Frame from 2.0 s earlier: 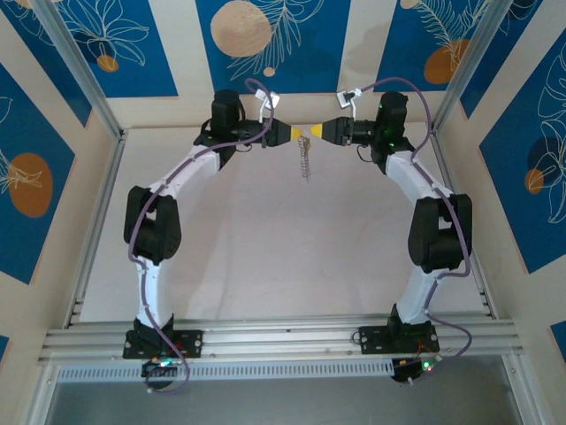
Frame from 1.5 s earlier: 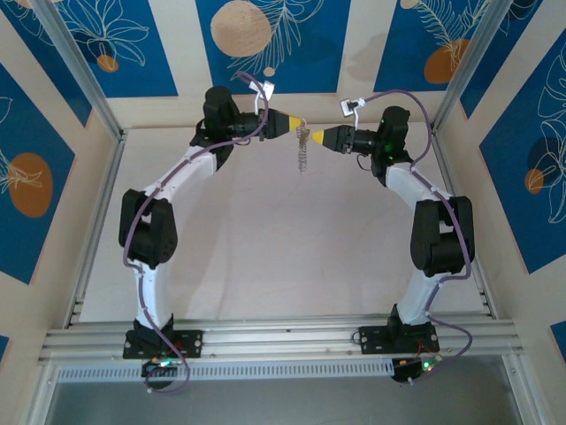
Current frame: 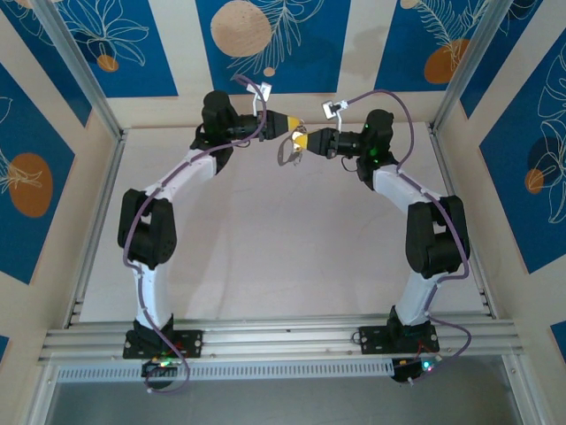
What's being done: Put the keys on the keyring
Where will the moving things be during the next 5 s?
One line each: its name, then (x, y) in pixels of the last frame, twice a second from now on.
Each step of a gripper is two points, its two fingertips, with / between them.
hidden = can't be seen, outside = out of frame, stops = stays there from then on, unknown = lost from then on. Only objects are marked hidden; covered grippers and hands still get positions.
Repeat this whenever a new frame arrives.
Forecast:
robot's right gripper: (295, 140)/(295, 140) (293, 139)/(293, 139) (288, 140)/(288, 140) (292, 143)/(292, 143) (309, 147)/(310, 147) (323, 115)/(324, 116) (308, 106)/(309, 108) (302, 107)/(302, 108) (300, 111)/(300, 112) (301, 113)/(301, 114) (307, 109)/(307, 110)

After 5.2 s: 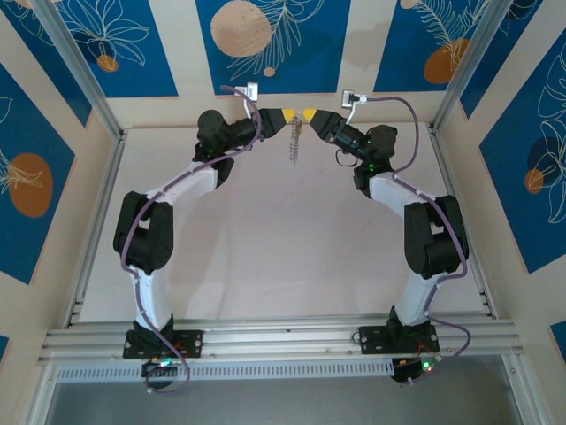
metal keyring holder with keys: (294, 138) (294, 139) (292, 139) (290, 140) (291, 141) (296, 145) (304, 150) (302, 155) stops
robot's left gripper: (295, 112)/(295, 112) (295, 112)/(295, 112) (295, 111)/(295, 111) (294, 111)/(294, 111) (293, 111)/(293, 111) (287, 105)/(288, 106) (290, 112)/(291, 113) (292, 126)/(292, 126) (297, 134)/(298, 134) stops
robot's right gripper: (304, 110)/(304, 111) (300, 109)/(300, 109) (299, 110)/(299, 110) (295, 113)/(295, 113) (294, 114)/(294, 114) (306, 116)/(306, 116) (307, 125)/(307, 125) (302, 131)/(302, 131) stops

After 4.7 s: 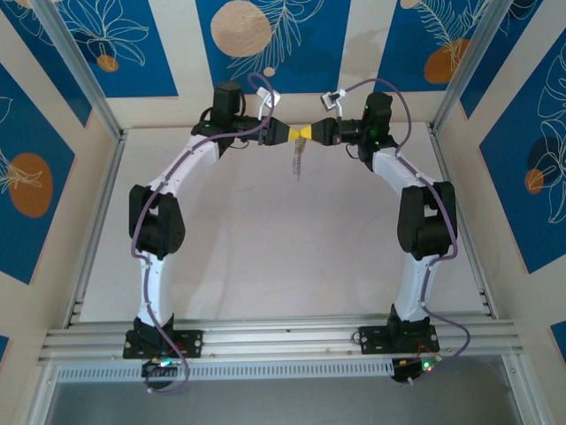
robot's left gripper: (300, 135)/(300, 136) (300, 135)/(301, 135) (301, 133)/(302, 134) (302, 133)/(302, 133) (304, 129)/(304, 129) (307, 127)/(307, 127) (307, 123)/(307, 123) (307, 121)/(307, 121) (306, 121)/(306, 121) (302, 122)/(302, 122) (297, 122)/(297, 122)

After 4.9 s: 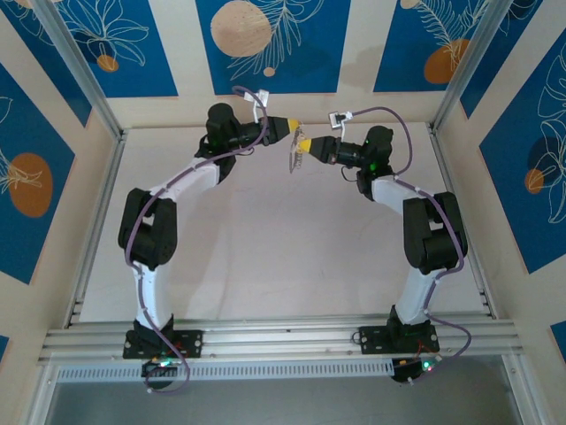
metal keyring holder with keys: (296, 149) (292, 146) (289, 143) (288, 138) (293, 132) (295, 131) (295, 130) (294, 129) (294, 129) (291, 132) (314, 131)
robot's left gripper: (297, 123)/(297, 123) (295, 120)/(295, 120) (295, 119)/(295, 119) (292, 108)/(292, 108) (292, 102)/(292, 102) (294, 100)/(294, 100) (294, 100)/(294, 100) (294, 100)/(294, 100) (294, 99)/(294, 99) (293, 99)/(294, 99) (286, 92)/(286, 94)
robot's right gripper: (300, 144)/(300, 144) (286, 143)/(286, 143) (289, 143)/(289, 143) (297, 145)/(297, 146) (321, 130)/(322, 131) (319, 102)/(320, 104) (303, 100)/(304, 102) (300, 100)/(300, 101) (297, 98)/(297, 98) (298, 101)/(298, 101) (315, 102)/(315, 102)

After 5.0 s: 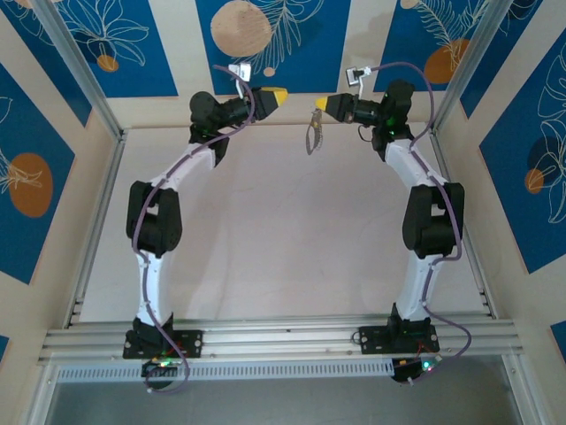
metal keyring holder with keys: (314, 131) (310, 135) (306, 140) (302, 143) (299, 143) (297, 143) (291, 144) (292, 144) (293, 143) (302, 146) (311, 153)
robot's left gripper: (286, 91)/(286, 93) (289, 103)/(289, 104) (290, 117)/(290, 118) (290, 119)/(291, 120) (292, 123)/(293, 123) (294, 124)/(294, 124) (295, 121)/(295, 121) (296, 120)/(296, 121) (297, 121)/(297, 121) (300, 123)/(300, 123) (309, 126)/(309, 126)
robot's right gripper: (315, 102)/(315, 102) (311, 112)/(311, 112) (296, 116)/(296, 116) (295, 120)/(295, 120) (293, 119)/(293, 119) (292, 119)/(292, 119) (292, 116)/(292, 116) (292, 116)/(292, 116) (293, 116)/(293, 116) (297, 114)/(296, 115) (319, 114)/(318, 118)

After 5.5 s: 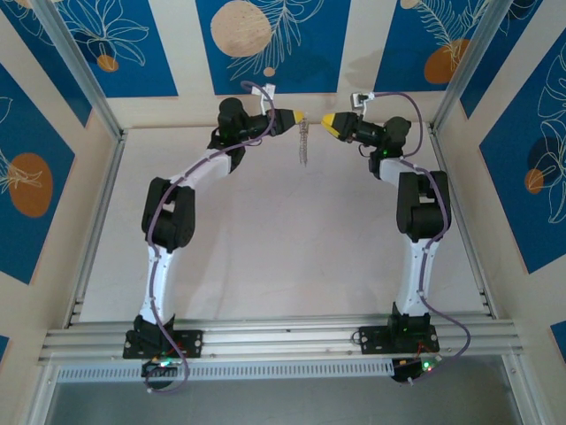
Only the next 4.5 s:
metal keyring holder with keys: (303, 140) (297, 130) (295, 126) (295, 127) (294, 129) (294, 126) (295, 121) (290, 123) stops
robot's left gripper: (302, 114)/(302, 114) (295, 111)/(295, 111) (292, 105)/(292, 105) (292, 103)/(292, 103) (292, 102)/(292, 102) (292, 100)/(292, 100) (292, 99)/(292, 99) stops
robot's right gripper: (323, 117)/(322, 120) (315, 112)/(313, 114) (303, 111)/(301, 112) (300, 117)/(298, 118) (299, 120)/(299, 120) (307, 120)/(305, 121) (306, 107)/(305, 107) (297, 113)/(296, 113) (294, 115)/(294, 115) (287, 121)/(287, 121)

